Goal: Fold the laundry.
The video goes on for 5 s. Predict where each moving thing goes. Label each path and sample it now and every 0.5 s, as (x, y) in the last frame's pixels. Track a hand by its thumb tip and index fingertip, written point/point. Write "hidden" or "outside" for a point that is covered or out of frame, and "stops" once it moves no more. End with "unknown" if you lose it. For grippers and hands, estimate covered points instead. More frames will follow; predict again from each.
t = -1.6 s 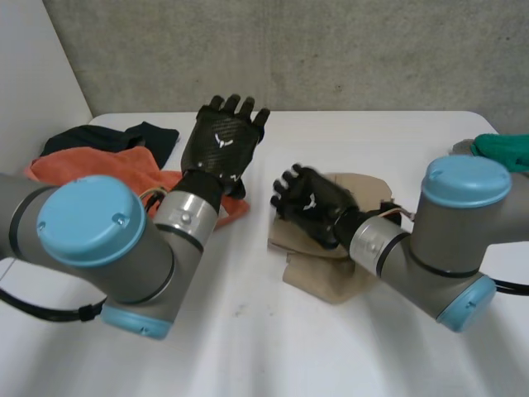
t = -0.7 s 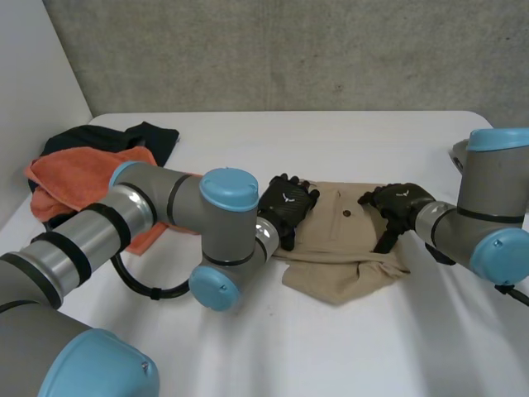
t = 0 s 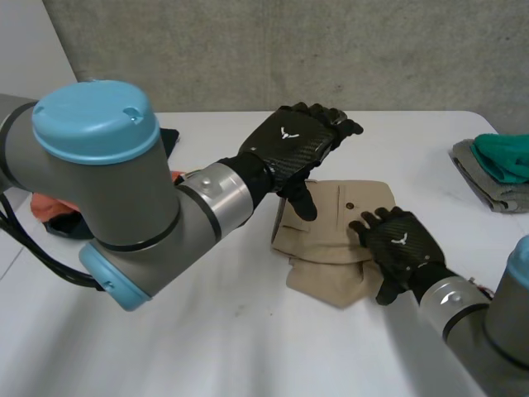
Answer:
tan shorts: (334, 237) (331, 225) (327, 213) (367, 177) (504, 101) (506, 135) (506, 142) stops
orange towel: (134, 194) (134, 194) (134, 194) (134, 194) (134, 194) (134, 194) (134, 194) (134, 194) (148, 192) (209, 219) (267, 265)
left robot hand: (310, 217)/(360, 131) (303, 221)/(353, 135) (297, 225)/(346, 139) (296, 219)/(346, 130) (306, 211)/(363, 112) (325, 232)/(388, 133) (333, 236)/(401, 131) (126, 136)/(149, 56) (166, 200)/(187, 157) (254, 209)/(281, 153) (268, 234)/(303, 162)
right robot hand: (383, 300)/(352, 225) (372, 264)/(347, 206) (361, 228)/(341, 187) (369, 194)/(352, 154) outside outside outside (481, 116)/(483, 23) (402, 259)/(373, 189) (421, 259)/(395, 187) (413, 276)/(389, 207)

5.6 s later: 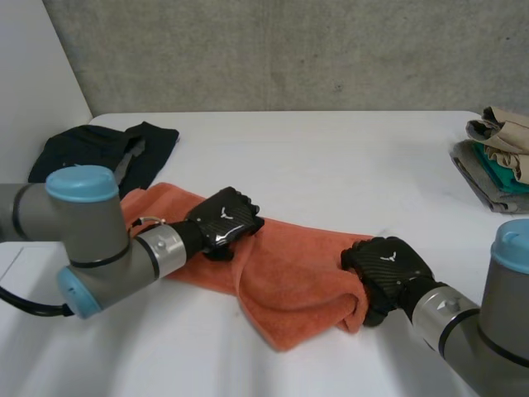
orange towel: (260, 265) (277, 199) (297, 203) (304, 243) (304, 240) (301, 238) (296, 232) (291, 226) (316, 254) (330, 268) (331, 268)
left robot hand: (229, 256)/(261, 223) (212, 171)/(234, 129) (231, 179)/(250, 131) (257, 224)/(275, 182) (252, 213)/(269, 171) (253, 205)/(268, 164) (254, 186)/(266, 150) (255, 168)/(264, 136) (283, 264)/(308, 193) (269, 276)/(306, 211) (253, 256)/(288, 215)
right robot hand: (369, 321)/(345, 263) (403, 201)/(382, 155) (403, 155)/(379, 104) (382, 215)/(357, 153) (377, 277)/(360, 223) (370, 251)/(362, 221) (362, 246)/(356, 216) (353, 241)/(351, 210) (420, 226)/(408, 191) (447, 229)/(428, 191) (446, 242)/(426, 204)

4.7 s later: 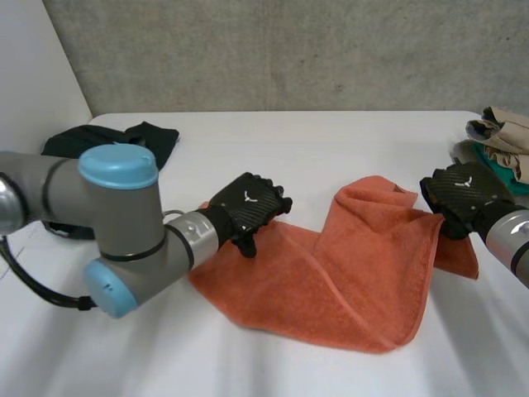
orange towel: (331, 268) (331, 268) (331, 268) (331, 268) (331, 268) (332, 265) (333, 243) (338, 140) (343, 37) (299, 167) (282, 222)
left robot hand: (250, 253)/(288, 206) (255, 257)/(288, 222) (252, 252)/(281, 222) (246, 249)/(283, 208) (256, 250)/(285, 224) (258, 248)/(286, 223) (252, 225)/(277, 201) (213, 118)/(230, 101) (174, 12)/(182, 0) (181, 170)/(196, 136) (179, 231)/(196, 192)
right robot hand: (447, 232)/(427, 194) (445, 248)/(425, 211) (448, 249)/(427, 210) (455, 248)/(433, 209) (454, 252)/(432, 215) (454, 253)/(432, 215) (458, 230)/(437, 196) (476, 115)/(459, 98) (493, 0)/(481, 0) (434, 181)/(415, 154) (423, 256)/(402, 218)

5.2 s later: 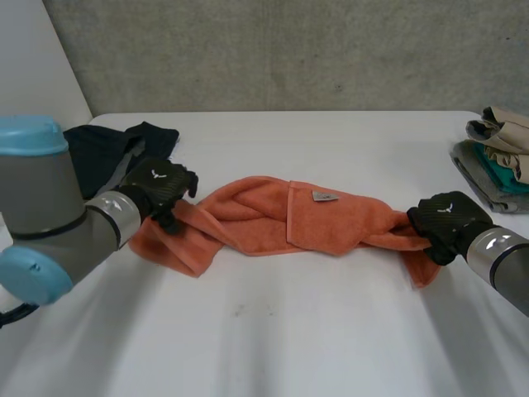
orange towel: (283, 225) (283, 225) (285, 226) (290, 193) (295, 137) (297, 80) (301, 112) (307, 203) (310, 238) (312, 233) (315, 222)
left robot hand: (175, 230)/(193, 193) (161, 218)/(170, 204) (164, 224)/(176, 199) (126, 126)/(130, 107) (103, 53)/(105, 33) (106, 36)/(111, 20) (116, 102)/(128, 81) (131, 224)/(150, 192) (148, 258)/(169, 223) (144, 245)/(164, 208) (131, 219)/(149, 186)
right robot hand: (432, 257)/(412, 220) (437, 255)/(414, 218) (441, 258)/(417, 220) (494, 161)/(481, 120) (515, 80)/(509, 40) (491, 55)/(483, 20) (485, 110)/(469, 77) (491, 219)/(463, 184) (485, 278)/(458, 241) (504, 256)/(478, 223) (524, 202)/(500, 174)

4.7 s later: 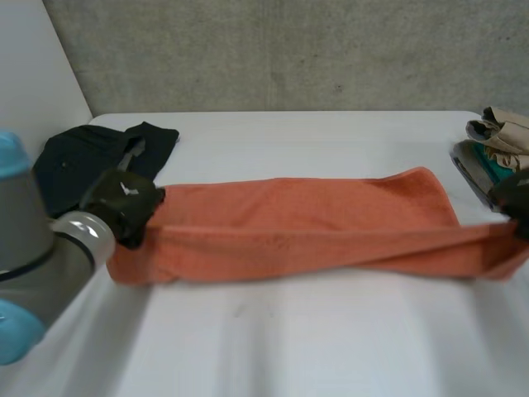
orange towel: (312, 230) (317, 216) (313, 98) (310, 133) (312, 258) (322, 253) (322, 245) (322, 244) (322, 243) (320, 227) (318, 217)
left robot hand: (136, 243)/(157, 205) (127, 203)/(143, 173) (108, 68)/(118, 56) (99, 142)/(118, 121) (110, 304)/(140, 264) (157, 219)/(171, 188) (167, 225)/(181, 193) (160, 221)/(176, 187) (155, 214)/(172, 179) (163, 195)/(179, 158) (164, 194)/(181, 141)
right robot hand: (520, 235)/(493, 204) (527, 180)/(504, 154) outside outside (510, 300)/(473, 264) (478, 226)/(453, 190) (467, 254)/(447, 213) (485, 250)/(468, 208) (490, 242)/(478, 203) (473, 223)/(461, 179) (481, 215)/(472, 158)

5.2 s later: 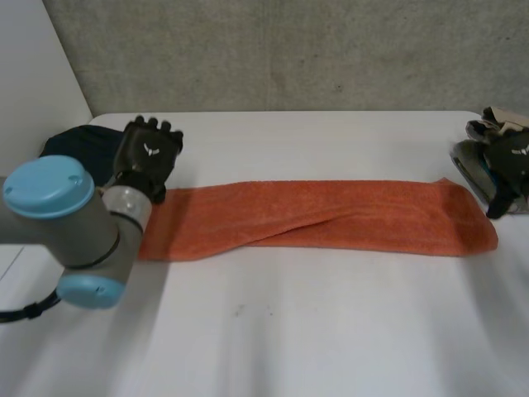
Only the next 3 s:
orange towel: (317, 217) (323, 218) (352, 228) (364, 236) (331, 235) (321, 235) (319, 235)
left robot hand: (160, 199)/(179, 136) (158, 244)/(182, 186) (149, 252)/(174, 193) (165, 238)/(191, 176) (225, 226)/(254, 167) (244, 222)/(264, 174) (249, 232)/(271, 187)
right robot hand: (492, 215)/(485, 155) (497, 233)/(486, 194) (499, 206)/(480, 171) (470, 191)/(445, 143) (400, 239)/(374, 171) (393, 275)/(368, 210) (400, 282)/(377, 225)

